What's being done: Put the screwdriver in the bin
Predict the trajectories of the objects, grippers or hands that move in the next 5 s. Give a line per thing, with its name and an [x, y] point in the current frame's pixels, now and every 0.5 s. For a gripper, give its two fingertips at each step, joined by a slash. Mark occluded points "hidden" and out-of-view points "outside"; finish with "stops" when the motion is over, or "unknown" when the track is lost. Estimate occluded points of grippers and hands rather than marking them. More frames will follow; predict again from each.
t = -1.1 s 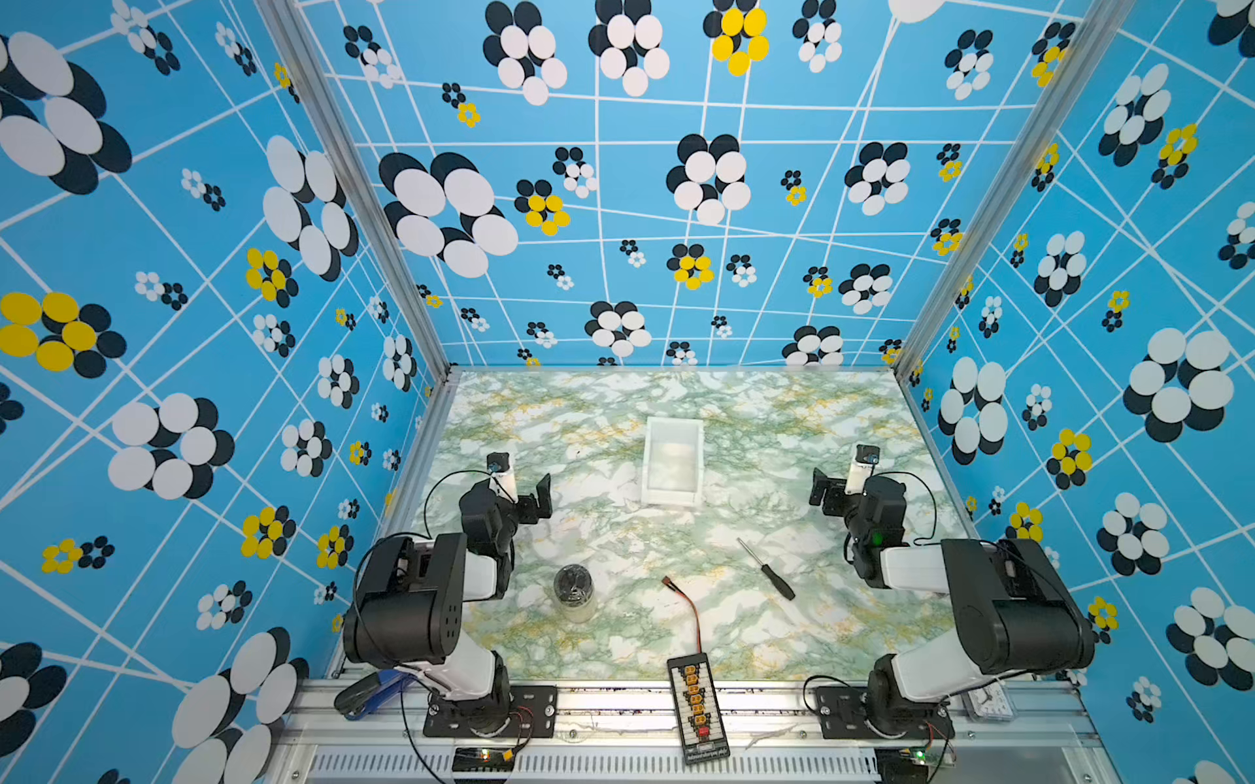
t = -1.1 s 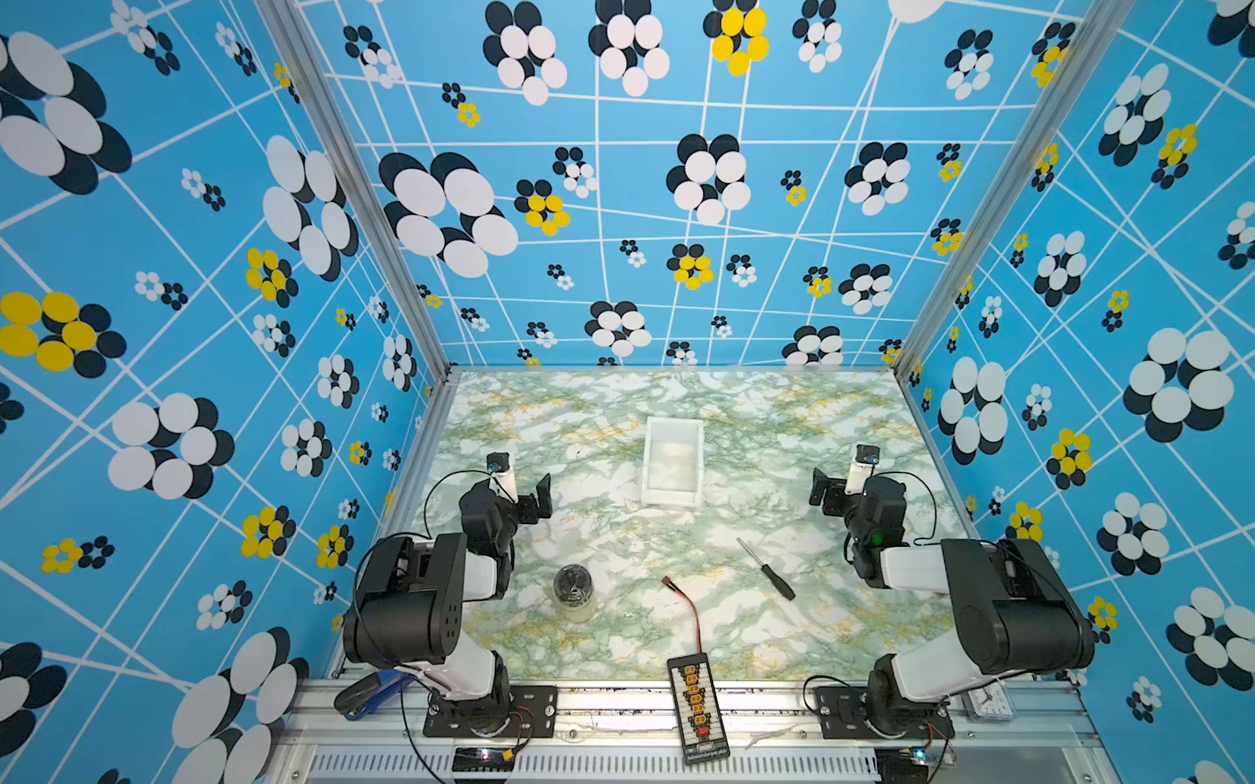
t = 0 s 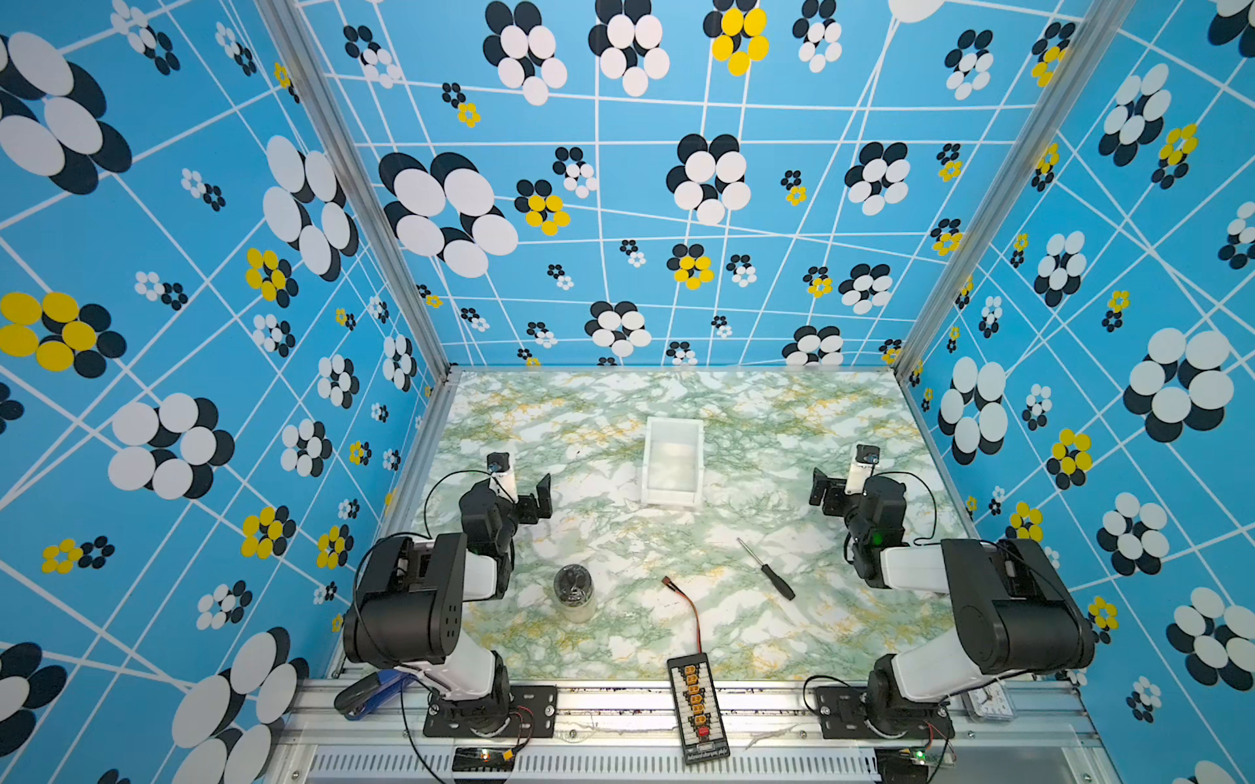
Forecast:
black-handled screwdriver: [769, 572] [769, 572] [769, 572] [769, 572] [769, 572] [769, 572] [768, 573] [767, 574] [761, 556] [729, 494] [682, 462]
left gripper: [549, 474]/[516, 476] [556, 470]/[523, 470] [551, 446]/[529, 449] [555, 417]/[550, 423] [561, 402]/[561, 406] stops
right gripper: [814, 468]/[847, 472] [815, 463]/[848, 467] [818, 432]/[845, 436] [790, 490]/[806, 488] [765, 579]/[774, 565] [764, 584]/[776, 572] [764, 587]/[778, 580] [767, 587]/[777, 583] [762, 569]/[768, 567] [729, 507]/[735, 505] [682, 471]/[688, 469]

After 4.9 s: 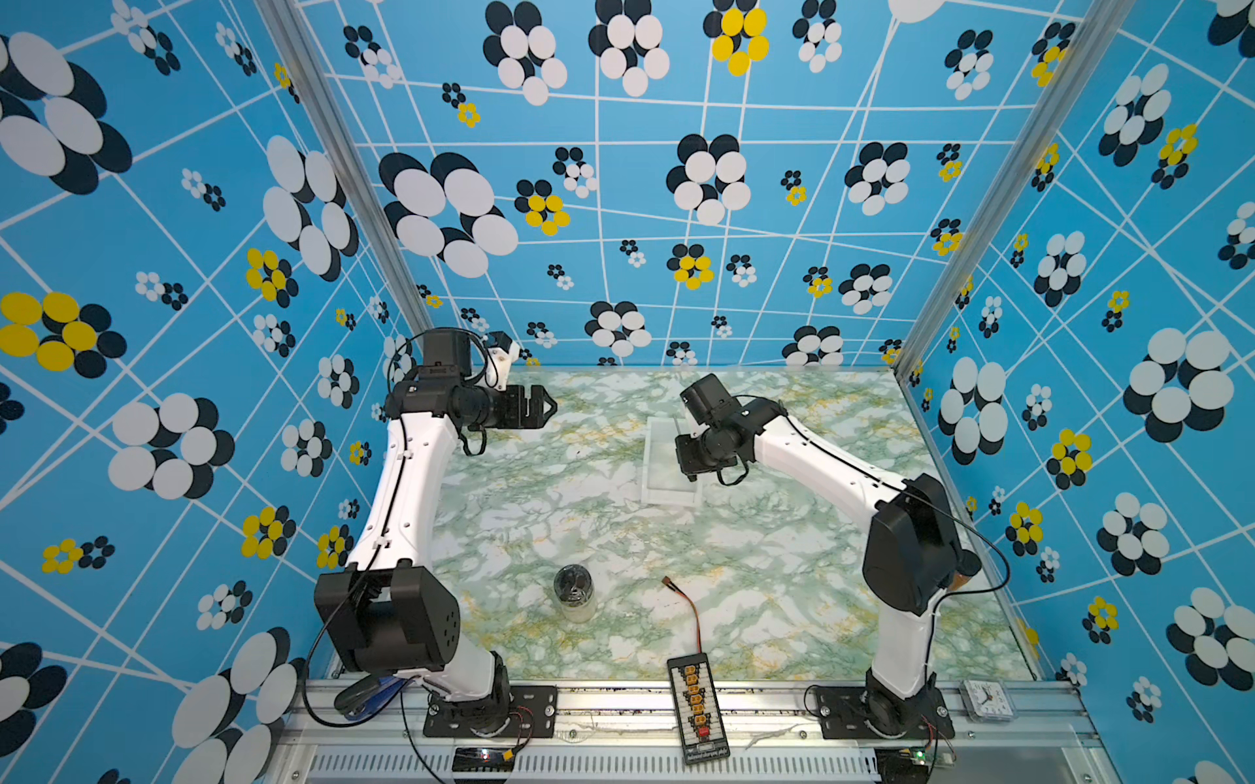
left gripper: [557, 406]/[557, 410] [557, 410]/[557, 414] [557, 411]/[557, 415] [557, 412]/[557, 416] [557, 410]/[557, 414] [551, 411]/[551, 417] [533, 441]/[531, 452] [539, 478]/[515, 484] stops
right gripper: [684, 468]/[690, 466] [675, 478]/[680, 476] [671, 480]/[676, 478] [668, 481]/[679, 476] [663, 454]/[679, 446] [709, 416]/[719, 419] [778, 448]/[795, 449] [815, 462]/[840, 465] [824, 470]/[853, 476] stops

